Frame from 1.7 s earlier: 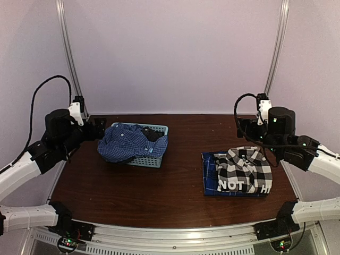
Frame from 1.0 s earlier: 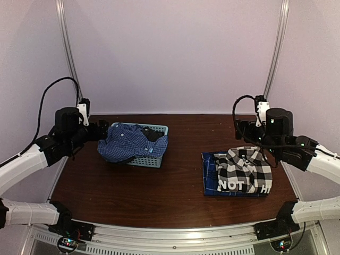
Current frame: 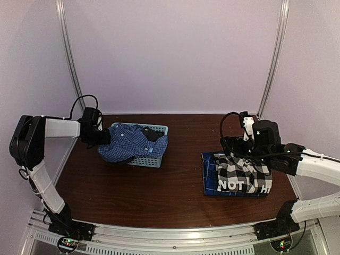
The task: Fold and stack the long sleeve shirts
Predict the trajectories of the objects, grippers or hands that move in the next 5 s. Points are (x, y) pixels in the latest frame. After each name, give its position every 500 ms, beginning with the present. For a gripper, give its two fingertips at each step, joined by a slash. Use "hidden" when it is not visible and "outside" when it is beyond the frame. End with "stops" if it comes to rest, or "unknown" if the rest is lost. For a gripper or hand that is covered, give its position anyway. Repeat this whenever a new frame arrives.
blue checked shirt: (131, 143) (114, 136) (98, 129) (90, 127) (92, 126) (92, 126) (92, 126) (92, 126) (93, 106) (125, 105) (195, 169)
light blue plastic basket: (137, 145) (119, 138) (101, 130) (93, 127) stops
black garment: (140, 143) (122, 136) (105, 129) (97, 126) stops
black and white plaid shirt with lettering: (244, 171) (244, 171) (244, 171) (244, 171) (248, 170) (269, 170) (281, 170) stops
navy plaid shirt: (233, 174) (233, 174) (233, 174) (233, 174) (238, 174) (259, 173) (271, 173) stops
robot's left gripper: (102, 141)/(111, 140) (103, 137)/(105, 136) (77, 128)/(79, 128) (68, 130)/(73, 130) (64, 127)/(77, 127) (53, 99)/(69, 97) (74, 106)/(89, 105) (80, 123)/(87, 123) (84, 100)/(85, 100) (123, 31)/(123, 31) (169, 129)/(181, 130)
robot's right gripper: (221, 140)/(241, 138) (220, 142)/(240, 140) (216, 148)/(235, 145) (187, 167)/(206, 161) (192, 176)/(211, 172) (222, 171)/(241, 172) (229, 166)/(248, 167) (221, 164)/(240, 164) (220, 163)/(239, 163) (222, 151)/(241, 152) (239, 144)/(259, 147)

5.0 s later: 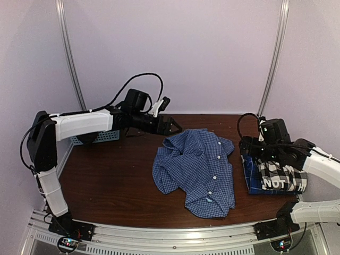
blue checked shirt: (195, 169) (195, 169) (196, 169) (196, 169) (204, 167) (212, 169) (219, 172) (219, 172) (211, 168) (198, 164) (191, 163)
robot's left gripper: (169, 129)/(181, 130) (143, 139)/(159, 144) (131, 152)/(148, 156) (128, 157)/(145, 161) (131, 158)/(147, 162) (143, 157)/(157, 164) (174, 154)/(184, 166) (185, 166)/(186, 167) (156, 137)/(156, 137) (128, 124)/(128, 124) (162, 126)/(162, 126)
robot's right gripper: (239, 144)/(259, 147) (196, 184)/(215, 176) (178, 192)/(195, 183) (196, 186)/(198, 185) (234, 177)/(234, 177) (268, 148)/(268, 149) (267, 151)/(267, 151) (266, 150)/(266, 151) (259, 149)/(259, 149) (240, 150)/(240, 150) (250, 144)/(252, 144)

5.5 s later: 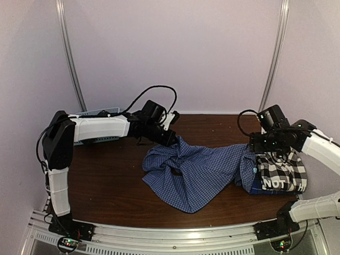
blue checked shirt: (197, 171) (196, 171) (195, 171) (195, 171) (197, 170) (203, 168) (213, 168) (214, 168) (214, 167) (212, 166) (210, 168)
robot's left gripper: (176, 141)/(177, 142) (170, 140)/(170, 140) (168, 141)/(169, 141) (168, 142)/(169, 142) (166, 143)/(167, 144) (155, 142)/(165, 149) (159, 156)/(168, 167) (160, 166)/(164, 171) (157, 161)/(158, 162) (141, 153)/(141, 153) (148, 152)/(152, 153)
robot's right gripper: (250, 143)/(266, 143) (219, 161)/(236, 154) (211, 179)/(226, 167) (215, 176)/(219, 172) (223, 166)/(223, 166) (252, 145)/(252, 145) (256, 141)/(256, 141) (256, 137)/(256, 137) (260, 135)/(260, 135) (261, 133)/(261, 133) (253, 137)/(253, 137)

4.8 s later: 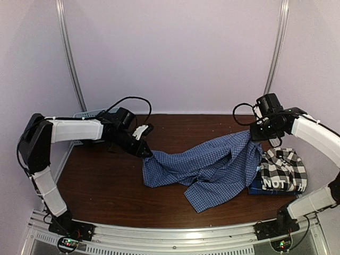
blue checked shirt: (210, 167) (210, 168) (209, 169) (209, 169) (209, 169) (209, 169) (198, 150) (177, 114) (166, 100) (174, 110) (166, 118)
robot's left gripper: (150, 155)/(152, 155) (139, 148)/(149, 150) (159, 157)/(169, 162) (165, 160)/(176, 164) (172, 161)/(174, 161) (170, 156)/(170, 156) (142, 120)/(143, 120) (129, 60)/(129, 60) (103, 48)/(103, 48) (69, 45)/(69, 45) (85, 40)/(85, 40)
robot's right gripper: (255, 135)/(255, 135) (254, 140)/(254, 140) (253, 139)/(253, 139) (253, 139)/(253, 139) (252, 141)/(253, 141) (252, 139)/(252, 139) (245, 120)/(245, 120) (245, 77)/(245, 77) (254, 60)/(254, 60) (283, 38)/(283, 38) (272, 33)/(272, 33)

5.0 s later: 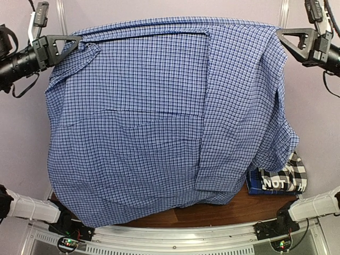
blue checked shirt: (166, 118) (174, 101) (177, 91) (171, 114) (169, 134) (172, 149) (176, 153) (179, 156) (181, 158) stops
robot's left gripper: (82, 39)/(82, 39) (109, 49)/(109, 49) (61, 32)/(60, 32) (66, 31)/(66, 31) (113, 59)/(113, 59) (137, 120)/(137, 120) (139, 109)/(139, 109) (125, 109)/(133, 108) (129, 117)/(139, 115) (139, 159)/(149, 160) (138, 174)/(145, 176)
robot's right gripper: (275, 32)/(275, 32) (249, 41)/(249, 41) (288, 26)/(288, 26) (290, 26)/(290, 26) (243, 59)/(243, 59) (224, 120)/(224, 120) (223, 109)/(223, 109) (229, 110)/(238, 110) (235, 116)/(250, 116) (214, 160)/(228, 158) (218, 169)/(233, 168)

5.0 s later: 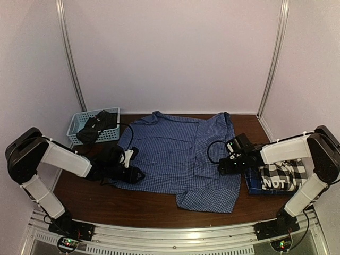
robot's left gripper: (138, 175)/(145, 177) (131, 188)/(139, 191) (145, 139)/(155, 141) (155, 128)/(163, 129) (147, 126)/(156, 127) (139, 117)/(148, 118) (133, 117)/(143, 118) (138, 123)/(143, 123) (138, 117)/(139, 117) (123, 102)/(133, 107) (122, 102)/(136, 107)
robot's right gripper: (219, 169)/(233, 168) (230, 174)/(245, 174) (216, 151)/(231, 151) (202, 154)/(215, 154) (200, 154)/(213, 153) (201, 157)/(214, 157) (201, 157)/(214, 157) (201, 157)/(213, 157) (200, 157)/(212, 157) (200, 157)/(212, 157) (203, 159)/(216, 159)

